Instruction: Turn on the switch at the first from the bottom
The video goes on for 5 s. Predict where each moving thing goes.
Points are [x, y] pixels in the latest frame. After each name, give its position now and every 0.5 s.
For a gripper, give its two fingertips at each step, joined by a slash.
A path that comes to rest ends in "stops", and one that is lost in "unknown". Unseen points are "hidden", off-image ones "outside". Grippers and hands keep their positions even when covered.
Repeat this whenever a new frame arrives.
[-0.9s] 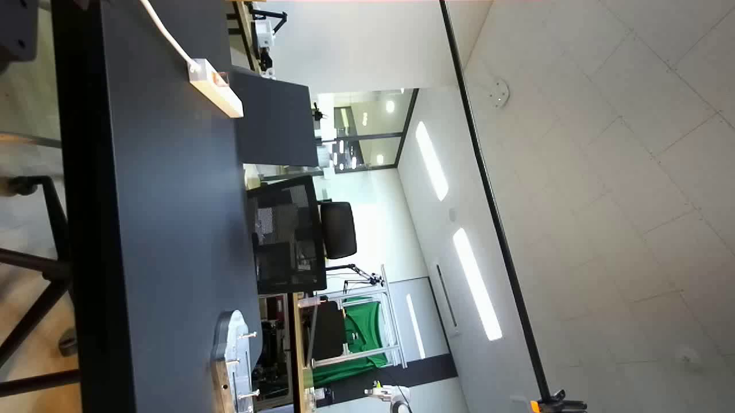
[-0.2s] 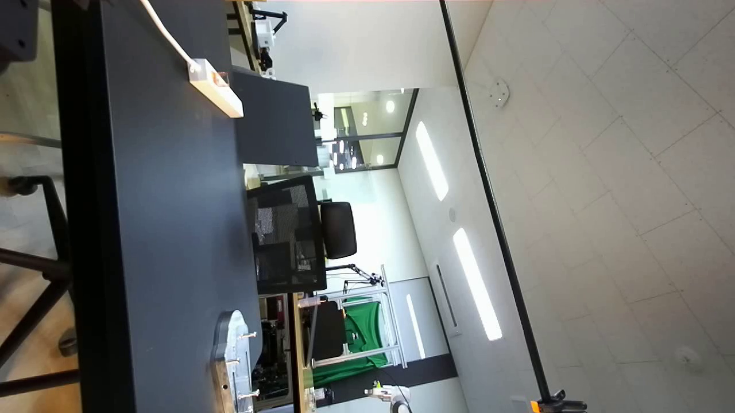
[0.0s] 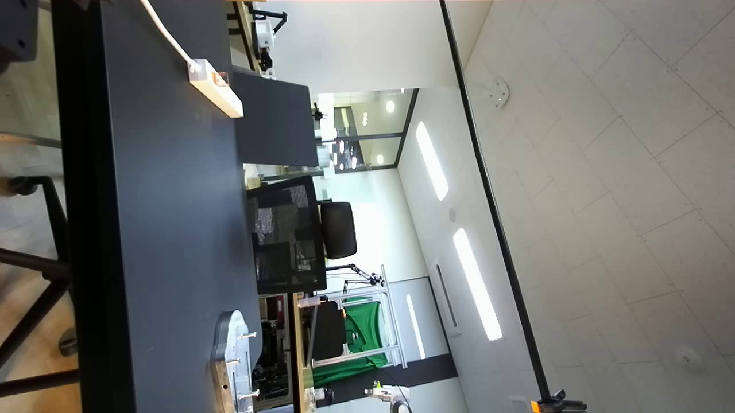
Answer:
black two-finger gripper: outside outside [347, 19]/[358, 71] [345, 22]/[355, 72] [342, 24]/[353, 73] [308, 31]/[317, 77] [261, 45]/[264, 73] [240, 68]/[228, 64] [231, 77]/[218, 69] [226, 80]/[212, 71] [224, 81]/[211, 72]

